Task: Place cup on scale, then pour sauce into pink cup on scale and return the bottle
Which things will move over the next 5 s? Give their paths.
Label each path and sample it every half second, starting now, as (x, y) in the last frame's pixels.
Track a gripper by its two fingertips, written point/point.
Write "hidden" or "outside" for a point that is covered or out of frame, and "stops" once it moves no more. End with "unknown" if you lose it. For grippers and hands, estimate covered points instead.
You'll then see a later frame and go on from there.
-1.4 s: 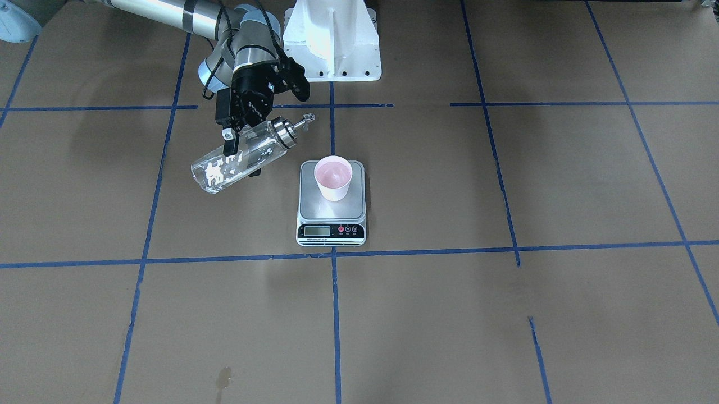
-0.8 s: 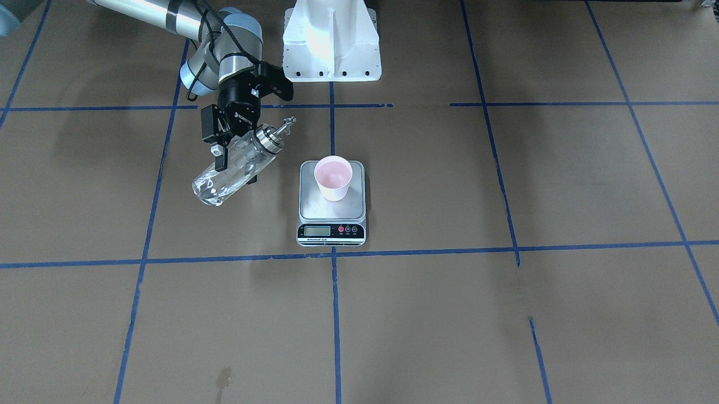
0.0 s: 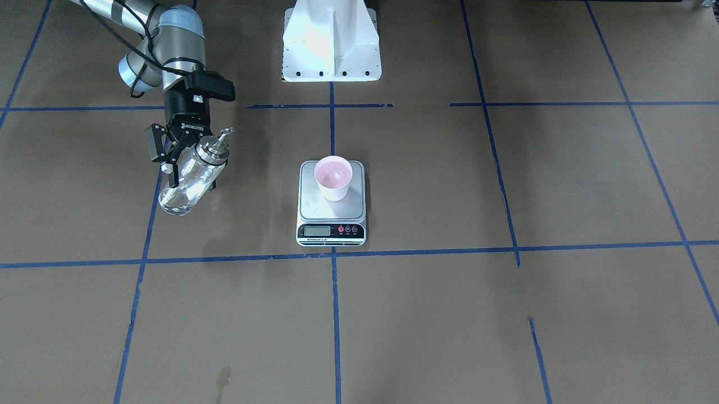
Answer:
clear glass bottle with metal spout: (193, 176) (173, 178) (154, 179) (142, 182) (138, 188) (138, 190) stops
robot's right gripper: (211, 186)/(179, 184) (182, 186)/(144, 189) (170, 184)/(134, 190) (165, 187)/(131, 193) (160, 196)/(126, 200) (160, 201)/(127, 205) (160, 202)/(127, 206) (157, 204)/(124, 207) stops

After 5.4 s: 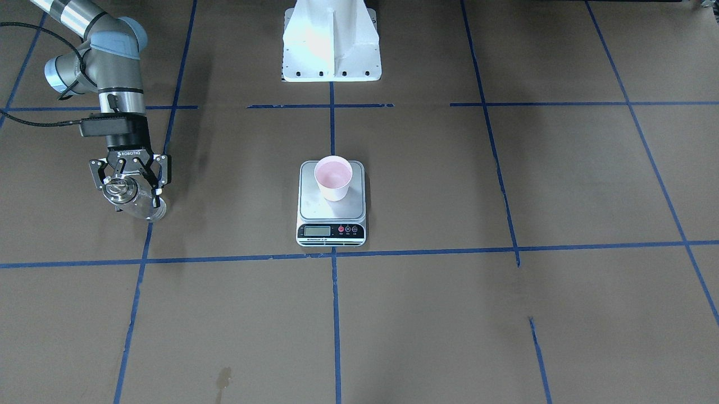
robot's right gripper: (157, 207)/(125, 210) (157, 207)/(124, 210) (156, 207)/(124, 211) (159, 206)/(121, 210) (162, 202)/(116, 207) (155, 193)/(109, 199) (157, 185)/(110, 191) (149, 166)/(103, 173) (138, 147)/(91, 154) (128, 115)/(79, 126) (76, 107)/(23, 121)

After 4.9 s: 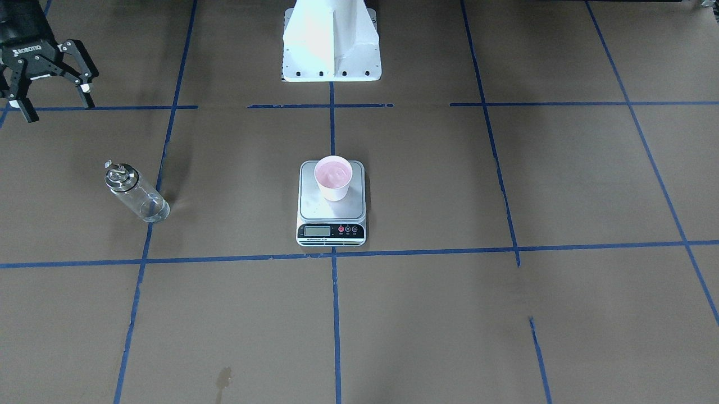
robot's right gripper: (92, 108)/(41, 121) (17, 114)/outside outside outside outside outside outside outside outside outside outside

